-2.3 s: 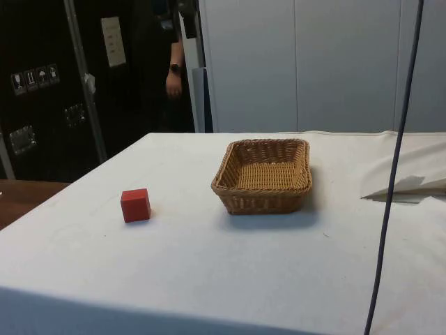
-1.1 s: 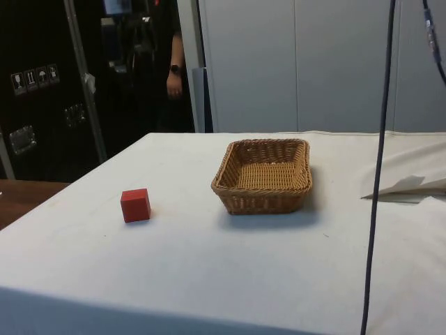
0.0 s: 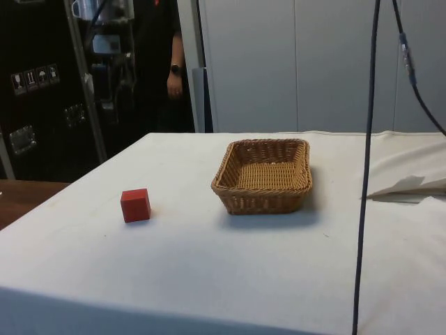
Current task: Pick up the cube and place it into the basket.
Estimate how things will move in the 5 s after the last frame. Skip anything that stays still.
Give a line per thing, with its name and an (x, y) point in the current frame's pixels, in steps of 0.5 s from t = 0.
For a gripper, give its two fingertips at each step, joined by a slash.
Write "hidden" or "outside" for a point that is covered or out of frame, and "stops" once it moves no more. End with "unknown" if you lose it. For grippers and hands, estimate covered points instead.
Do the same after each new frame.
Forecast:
red cube: (136, 205) (136, 205) (136, 205) (136, 205) (136, 205) (136, 205) (136, 206) (136, 201) (139, 186) (147, 167) (165, 147)
robot gripper: (111, 123)/(127, 110) (112, 141)/(126, 127) (113, 159)/(125, 144) (115, 177)/(126, 161) (123, 197)/(132, 179) (129, 211)/(136, 192) (133, 214)/(137, 198) (136, 210)/(138, 196) (139, 195)/(141, 182) (148, 176)/(149, 164) (166, 156)/(166, 144)

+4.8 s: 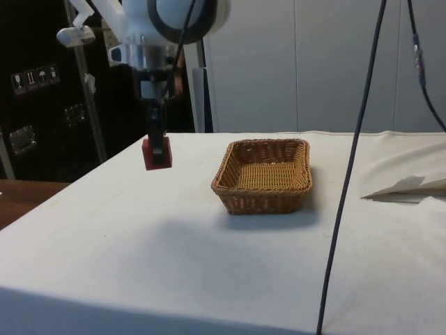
red cube: (157, 153) (176, 138) (199, 131) (221, 124) (243, 123) (256, 131) (259, 142) (263, 153) (266, 162) (266, 164) (267, 166)
robot gripper: (158, 162)/(159, 150) (178, 147)/(178, 136) (201, 139)/(200, 129) (224, 132)/(221, 122) (247, 131)/(242, 121) (261, 139)/(256, 129) (263, 151)/(259, 140) (267, 163)/(262, 150) (269, 171)/(264, 158) (267, 164)/(262, 150) (265, 157)/(259, 142)

